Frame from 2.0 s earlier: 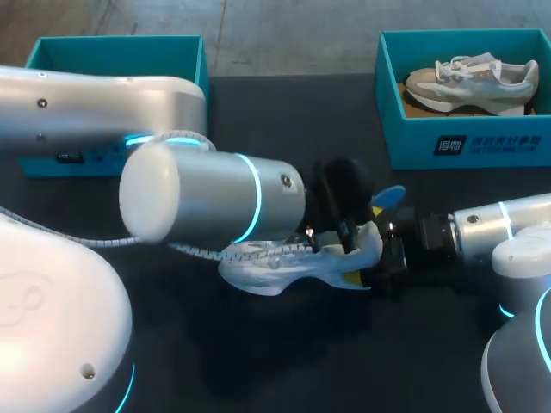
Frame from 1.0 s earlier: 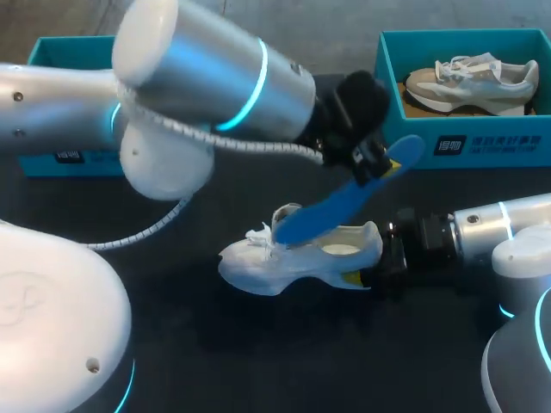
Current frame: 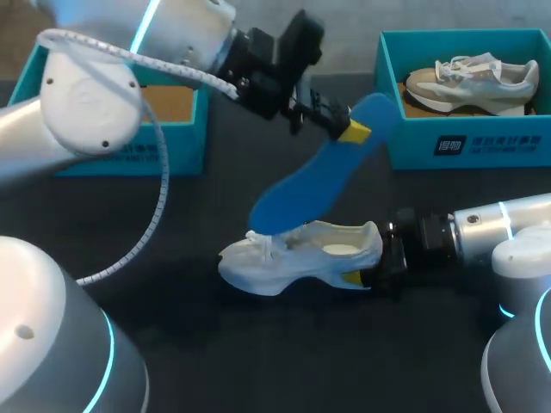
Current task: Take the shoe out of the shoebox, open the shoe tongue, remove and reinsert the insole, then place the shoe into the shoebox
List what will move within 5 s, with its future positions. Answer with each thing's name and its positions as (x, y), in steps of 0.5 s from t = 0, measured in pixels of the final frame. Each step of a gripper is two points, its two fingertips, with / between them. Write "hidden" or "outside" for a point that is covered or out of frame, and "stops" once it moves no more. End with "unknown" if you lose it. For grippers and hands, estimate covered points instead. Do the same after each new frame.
blue and black insole: (324, 167) (319, 158) (318, 150) (320, 142) (316, 130) (300, 130) (293, 123) (279, 122) (272, 114) (271, 110) (271, 108)
robot's left gripper: (365, 134)/(366, 136) (357, 117)/(358, 119) (358, 109)/(359, 111) (352, 97)/(352, 98) (344, 77)/(344, 79) (328, 74)/(328, 76) (312, 56)/(311, 57) (294, 55)/(293, 56) (286, 48)/(286, 49) (288, 43)/(288, 43) (289, 42)/(288, 42)
robot's right gripper: (342, 276)/(342, 245) (342, 276)/(342, 245) (342, 276)/(342, 245) (342, 276)/(342, 245) (342, 276)/(342, 245) (342, 276)/(342, 245) (342, 276)/(342, 245) (342, 276)/(342, 245) (342, 276)/(342, 245) (344, 277)/(344, 243) (359, 283)/(359, 247)

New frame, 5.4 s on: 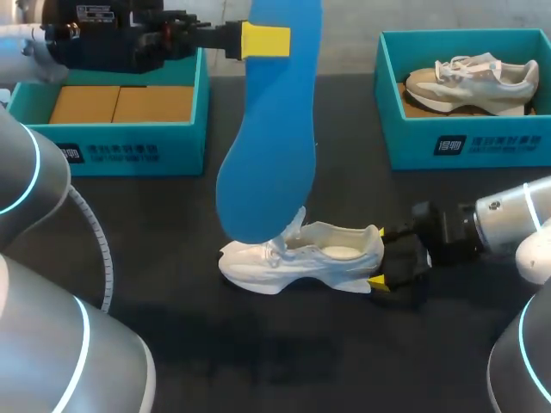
robot's right gripper: (369, 282)/(370, 246) (381, 273)/(381, 236) (384, 264)/(384, 227) (375, 255)/(375, 218) (364, 258)/(363, 220) (358, 257)/(357, 220) (350, 241)/(348, 204) (336, 237)/(333, 200) (325, 248)/(322, 212) (322, 250)/(321, 226) (323, 242)/(323, 241)

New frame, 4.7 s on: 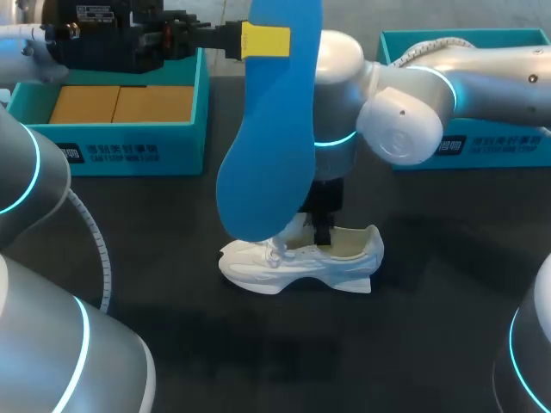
white sneaker: (301, 256) (303, 258) (306, 247) (313, 238) (318, 237) (322, 240) (328, 245) (327, 247) (323, 251) (325, 250) (328, 247)
robot's right gripper: (322, 247)/(322, 232) (324, 242)/(324, 241) (329, 233)/(329, 232) (336, 229)/(337, 228) (338, 234)/(339, 233) (340, 243)/(341, 243) (345, 255)/(347, 255) (345, 257)/(346, 257) (339, 257)/(341, 256) (341, 260)/(343, 260) (344, 254)/(345, 254)

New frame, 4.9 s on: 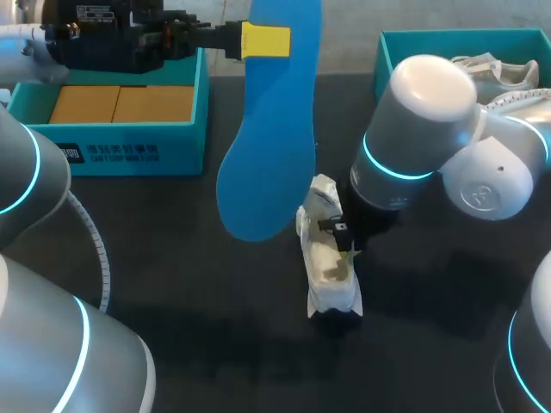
blue and black insole: (271, 107) (271, 107) (271, 107) (271, 107) (271, 107) (271, 107) (271, 107) (269, 98) (267, 78) (266, 58) (266, 47)
robot's left gripper: (289, 42)/(288, 42) (289, 42)/(288, 42) (289, 42)/(288, 42) (289, 42)/(288, 42) (289, 42)/(288, 42) (289, 42)/(288, 42) (289, 42)/(288, 42) (285, 32)/(285, 33) (267, 19)/(266, 21) outside/(270, 2) outside
robot's right gripper: (343, 255)/(345, 255) (345, 257)/(346, 257) (341, 259)/(349, 259) (325, 252)/(366, 251) (325, 237)/(370, 233) (338, 219)/(381, 215) (345, 219)/(387, 217) (361, 199)/(396, 206) (368, 190)/(397, 205) (381, 172)/(402, 194) (383, 175)/(404, 198)

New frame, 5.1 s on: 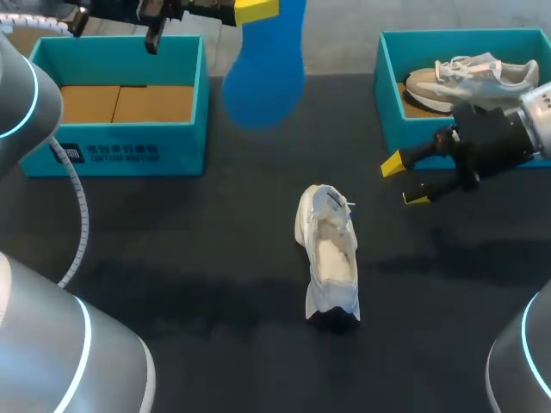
blue and black insole: (267, 47) (271, 50) (269, 61) (276, 83) (283, 106) (282, 121) (279, 132) (276, 150) (274, 161) (276, 161) (279, 160)
robot's left gripper: (278, 0)/(277, 4) (281, 32)/(280, 37) (274, 50)/(273, 55) (280, 52)/(279, 56) (284, 108)/(283, 111) (281, 129)/(281, 131) (280, 140)/(280, 142) (274, 167)/(274, 169) (272, 179)/(272, 181) (272, 185)/(272, 186) (278, 185)/(278, 185)
robot's right gripper: (383, 174)/(403, 198) (384, 155)/(398, 185) (386, 151)/(394, 184) (386, 151)/(394, 185) (381, 151)/(386, 188) (374, 151)/(378, 190) (372, 147)/(377, 186) (358, 139)/(362, 179) (349, 140)/(353, 180) (349, 135)/(352, 176) (348, 132)/(349, 174)

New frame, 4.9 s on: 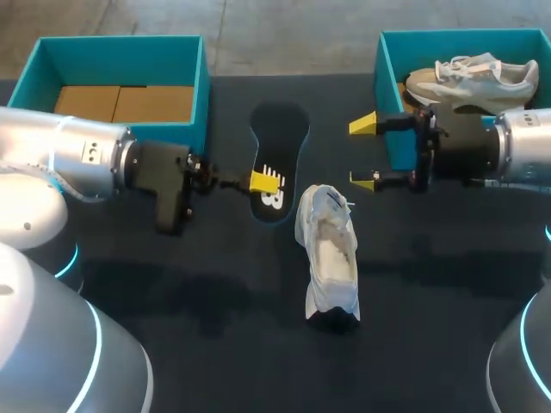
blue and black insole: (279, 161) (282, 157) (281, 157) (281, 157) (281, 156) (282, 147) (282, 145) (284, 147) (285, 150) (291, 160) (297, 170)
robot's left gripper: (276, 187)/(276, 188) (278, 183)/(278, 183) (278, 182)/(278, 183) (278, 182)/(278, 183) (278, 182)/(278, 183) (278, 182)/(278, 183) (278, 182)/(278, 183) (278, 181)/(278, 182) (273, 175)/(273, 184) (248, 164)/(243, 185) (236, 137)/(219, 169)
robot's right gripper: (349, 132)/(350, 175) (346, 129)/(347, 172) (323, 113)/(325, 159) (304, 100)/(307, 141) (291, 106)/(293, 129) (291, 102)/(292, 119) (293, 106)/(294, 115) (292, 111)/(292, 113) (293, 114)/(293, 116) (305, 131)/(305, 133) (308, 141)/(308, 143)

